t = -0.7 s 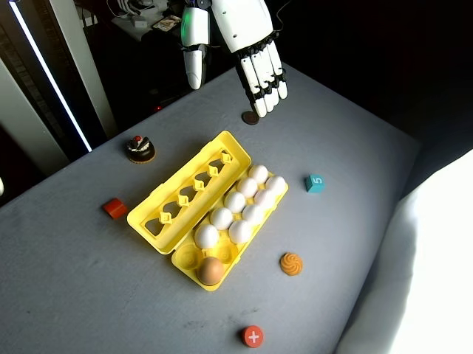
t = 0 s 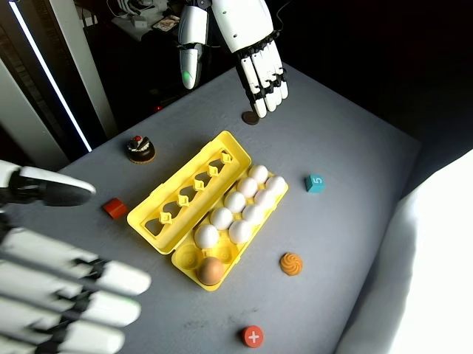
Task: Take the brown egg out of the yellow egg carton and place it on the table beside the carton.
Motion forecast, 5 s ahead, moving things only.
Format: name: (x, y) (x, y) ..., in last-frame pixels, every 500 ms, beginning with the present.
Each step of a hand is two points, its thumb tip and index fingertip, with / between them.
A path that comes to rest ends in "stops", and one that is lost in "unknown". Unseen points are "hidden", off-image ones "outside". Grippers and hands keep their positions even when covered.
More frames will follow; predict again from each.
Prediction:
brown egg: (211, 271) (211, 271) (211, 271) (211, 271) hidden hidden hidden hidden (154, 329) (161, 325) (173, 319)
left robot hand: (92, 192)/(146, 282) (131, 212)/(176, 285) (169, 232)/(205, 287) (208, 252)/(235, 289) (205, 253)/(229, 283) (202, 255)/(225, 278) (204, 257)/(228, 276) (194, 268)/(219, 289) (159, 298)/(182, 324) (152, 307)/(174, 333) (164, 301)/(185, 325)

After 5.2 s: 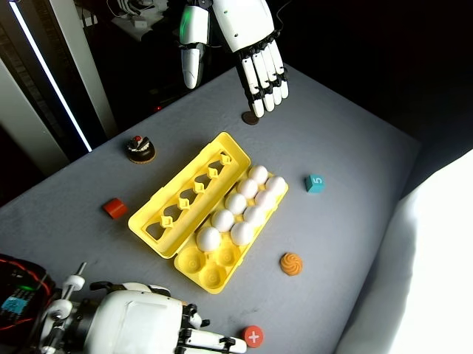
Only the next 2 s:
brown egg: (177, 316) (187, 312) (192, 309) stops
left robot hand: (169, 299)/(189, 322) (178, 290)/(201, 315) (175, 279)/(198, 309) (135, 253)/(147, 293) (64, 210)/(56, 260)

